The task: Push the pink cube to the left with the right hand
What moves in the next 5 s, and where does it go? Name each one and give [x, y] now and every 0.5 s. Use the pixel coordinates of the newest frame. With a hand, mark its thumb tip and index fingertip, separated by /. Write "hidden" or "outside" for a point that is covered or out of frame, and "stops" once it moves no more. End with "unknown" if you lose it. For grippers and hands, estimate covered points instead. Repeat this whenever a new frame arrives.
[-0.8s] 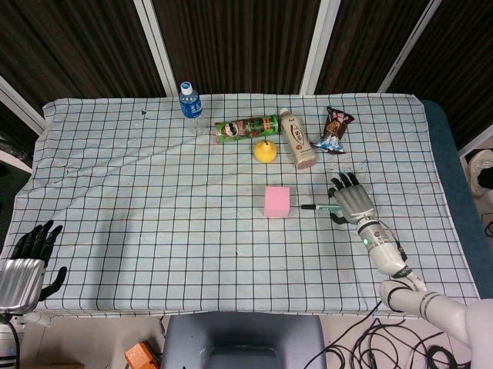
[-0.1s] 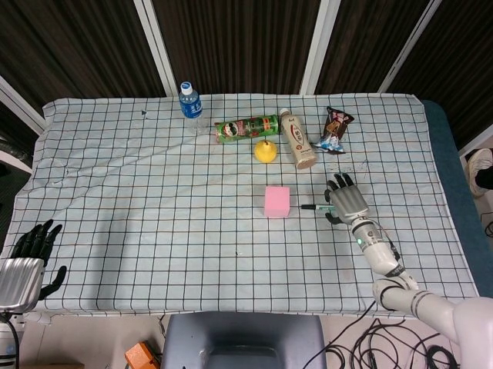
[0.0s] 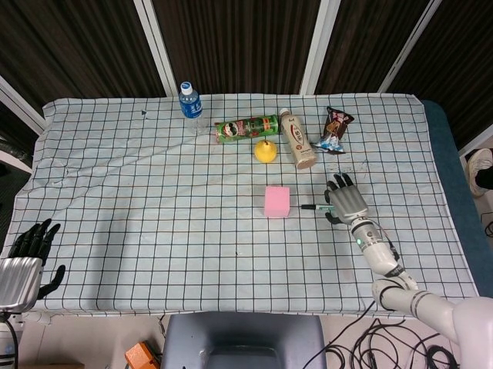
pink cube: [277, 201] [277, 201] [277, 201] [277, 201] [272, 201] [252, 201] [223, 199] [203, 194] [206, 197] stops
green marker with black cap: [323, 208] [323, 208] [323, 208] [321, 207] [310, 204] [286, 204] [256, 204] [233, 199] [253, 196] [299, 203] [318, 206]
left robot hand: [62, 266]/[59, 224] [59, 266]/[55, 224] [58, 266]/[54, 224] [58, 266]/[52, 224] [57, 266]/[51, 224] [54, 266]/[47, 224] [48, 266]/[39, 223] [40, 266]/[30, 222] [41, 266]/[31, 223] [47, 265]/[38, 222] [50, 264]/[41, 222]
right robot hand: [327, 213]/[327, 199] [325, 214]/[327, 201] [325, 213]/[327, 202] [322, 211]/[324, 200] [311, 208]/[310, 196] [288, 208]/[284, 196] [256, 208]/[252, 196] [233, 203]/[229, 193] [253, 200]/[249, 188] [297, 206]/[294, 194] [320, 212]/[315, 196]

